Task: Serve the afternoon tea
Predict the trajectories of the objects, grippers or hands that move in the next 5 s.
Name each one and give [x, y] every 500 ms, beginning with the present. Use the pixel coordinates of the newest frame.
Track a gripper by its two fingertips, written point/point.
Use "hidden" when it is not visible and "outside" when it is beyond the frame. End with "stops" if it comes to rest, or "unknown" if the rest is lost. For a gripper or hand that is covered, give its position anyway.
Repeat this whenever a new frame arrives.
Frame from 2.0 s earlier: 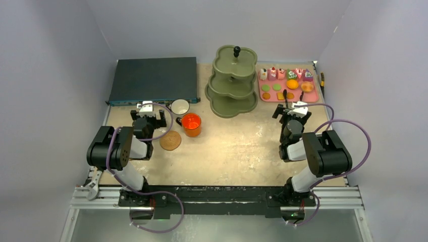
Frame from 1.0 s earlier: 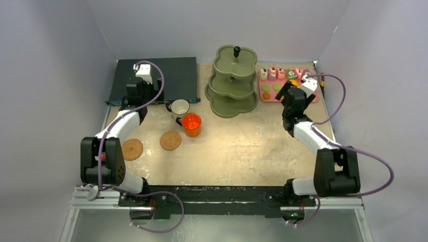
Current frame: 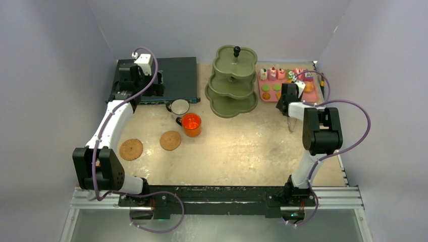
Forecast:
black-tipped metal tongs: [293, 110] [294, 109] [270, 100] [239, 120] [215, 129] [210, 126] [209, 127] [210, 127] [212, 115] [212, 108] [211, 107]
robot's left gripper: [146, 86]/[164, 88] [150, 86]/[168, 89] [166, 95]/[174, 108] [185, 102]/[186, 118] [186, 111]/[185, 123] [188, 121]/[186, 133] [189, 129]/[189, 129] [191, 136]/[191, 137] [195, 124]/[195, 124] [194, 121]/[194, 122] [194, 119]/[194, 120]
robot's right gripper: [282, 105]/[288, 107] [285, 102]/[285, 102] [261, 95]/[261, 95] [229, 122]/[229, 122] [206, 133]/[206, 133] [201, 131]/[201, 131] [200, 134]/[201, 128] [238, 73]/[254, 66] [261, 86]/[270, 88] [256, 84]/[263, 86] [245, 86]/[252, 86]

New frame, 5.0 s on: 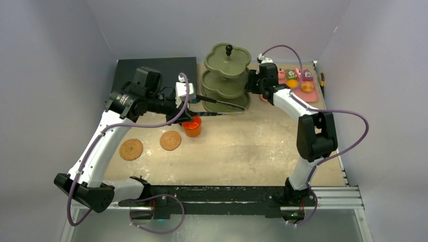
black-tipped metal tongs: [211, 107] [211, 107] [211, 107] [210, 108] [210, 106] [211, 106] [211, 106] [210, 104] [204, 91] [197, 85] [197, 86]
pink tray: [288, 86] [288, 86] [288, 86] [288, 86] [288, 86] [289, 88] [290, 110] [276, 126] [251, 130] [233, 130] [226, 129]
orange mug: [191, 124] [191, 124] [191, 124] [191, 124] [191, 124] [191, 124] [191, 124] [191, 124] [190, 125] [187, 126] [180, 128]
pink roll cake with red topping: hidden hidden hidden hidden hidden hidden [274, 96] [259, 111] [235, 115] [213, 117] [207, 116]
pink roll cake with dark topping: [282, 74] [282, 74] [282, 74] [282, 74] [282, 74] [282, 76] [282, 96] [267, 112] [244, 116] [222, 116] [216, 116]
green cake slice: [292, 74] [292, 74] [292, 74] [292, 74] [292, 74] [292, 77] [293, 97] [279, 113] [256, 116] [235, 116] [228, 115]
pink cake slice: [299, 74] [299, 74] [299, 74] [299, 74] [299, 74] [300, 75] [301, 96] [288, 112] [265, 115] [243, 113] [237, 112]
purple cake slice: [308, 76] [308, 76] [308, 76] [308, 76] [308, 76] [308, 78] [310, 99] [296, 114] [274, 117] [252, 115] [246, 115]
orange egg tart: [292, 84] [292, 84] [292, 84] [292, 84] [292, 84] [293, 87] [293, 108] [279, 124] [256, 128] [235, 126] [228, 126]
golden bun: [307, 87] [307, 87] [307, 87] [307, 87] [307, 87] [308, 89] [309, 111] [296, 127] [273, 130] [252, 128] [245, 128]
robot's left gripper: [194, 119]/[194, 120] [193, 119]/[193, 120] [193, 120]/[193, 120] [192, 120]/[192, 121] [192, 119]/[193, 119] [192, 118]/[192, 118] [193, 118]/[193, 119] [193, 118]/[193, 119] [184, 103]/[184, 104] [179, 100]/[180, 101] [180, 101]/[180, 102]
robot's right gripper: [246, 86]/[253, 87] [246, 87]/[256, 88] [256, 90]/[263, 92] [256, 91]/[262, 92] [257, 94]/[262, 95] [262, 98]/[262, 98] [258, 120]/[258, 120] [242, 138]/[242, 138] [216, 141]/[216, 141] [199, 146]/[199, 146] [192, 143]/[192, 143]

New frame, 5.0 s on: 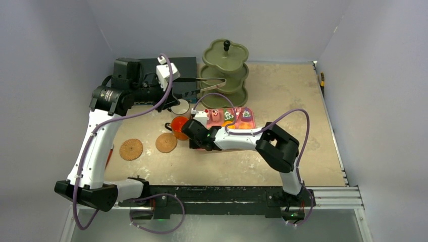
black-tipped metal tongs: [197, 86] [198, 87] [199, 86] [199, 87] [200, 91] [204, 98] [209, 102] [217, 99] [221, 91] stops
robot's left gripper: [180, 101]/[180, 102] [180, 103]/[180, 104] [180, 101]/[180, 102] [180, 103]/[180, 104] [180, 105]/[180, 105] [185, 111]/[185, 112] [189, 119]/[189, 120] [195, 115]/[195, 116] [199, 112]/[199, 112] stops
robot's right gripper: [191, 143]/[191, 143] [188, 143]/[199, 144] [210, 118]/[219, 120] [255, 117]/[260, 119] [254, 123]/[256, 123] [259, 127]/[261, 128] [250, 112]/[261, 115] [230, 106]/[239, 94] [217, 110]/[220, 93] [214, 112]/[216, 91] [213, 108]/[215, 88]

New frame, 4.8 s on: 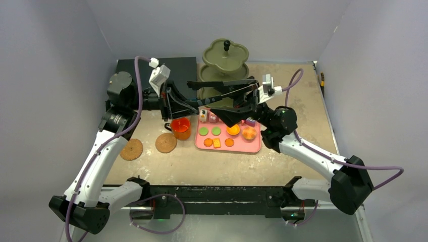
black-tipped metal tongs: [220, 90] [219, 92] [218, 93] [218, 94] [223, 96] [234, 98] [240, 109] [236, 111] stops
robot's left gripper: [199, 111]/[199, 112] [198, 113]/[198, 114] [197, 113]/[197, 113] [197, 112]/[197, 113] [194, 99]/[195, 119] [174, 83]/[188, 101] [169, 84]/[186, 98] stops
robot's right gripper: [213, 109]/[215, 88] [212, 104]/[217, 83] [211, 104]/[214, 86] [211, 103]/[212, 90] [212, 100]/[214, 91] [225, 98]/[232, 91] [232, 108]/[241, 104] [228, 110]/[236, 107] stops

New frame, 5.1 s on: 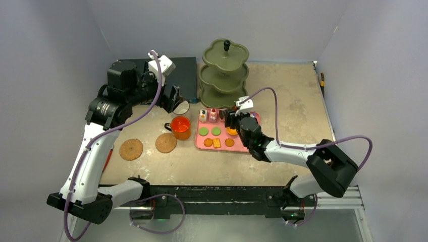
black-tipped metal tongs: [234, 113] [232, 114] [236, 109] [248, 103] [248, 101] [248, 97] [247, 96] [239, 106] [227, 116] [225, 115] [236, 107]
pink roll cake with red topping: [213, 116] [213, 116] [213, 116] [213, 116] [213, 116] [213, 116] [213, 116] [213, 116] [213, 116] [213, 114] [223, 105]
pink roll cake with dark topping: [222, 116] [221, 116] [225, 106] [238, 99] [241, 98] [241, 93] stops
robot's right gripper: [225, 111]/[235, 109] [222, 115]/[232, 112] [229, 107]/[233, 106] [241, 98]/[245, 98] [243, 98]/[247, 97] [242, 92]/[246, 91] [240, 91]/[248, 91] [233, 104]/[243, 103] [216, 115]/[226, 113] [214, 115]/[221, 113] [231, 104]/[236, 103]

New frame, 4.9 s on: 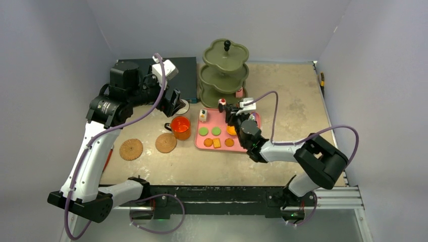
black-tipped metal tongs: [235, 108] [242, 105] [243, 102] [236, 106] [226, 112] [216, 116] [215, 115] [232, 104] [231, 101] stops
white roll cake: [203, 116] [203, 116] [203, 116] [203, 116] [203, 116] [203, 116] [203, 115] [221, 101] stops
pink roll cake with red topping: [222, 105] [231, 102] [234, 98] [234, 98] [234, 98] [233, 98] [233, 98] [233, 98] hidden hidden hidden
robot's right gripper: [227, 106]/[232, 105] [235, 103]/[241, 102] [237, 98]/[242, 98] [235, 98]/[244, 97] [223, 106]/[233, 104] [207, 115]/[218, 112] [206, 114]/[213, 112] [224, 100]/[231, 100] [226, 99]/[231, 98] [223, 97]/[229, 97] [223, 96]/[233, 95]

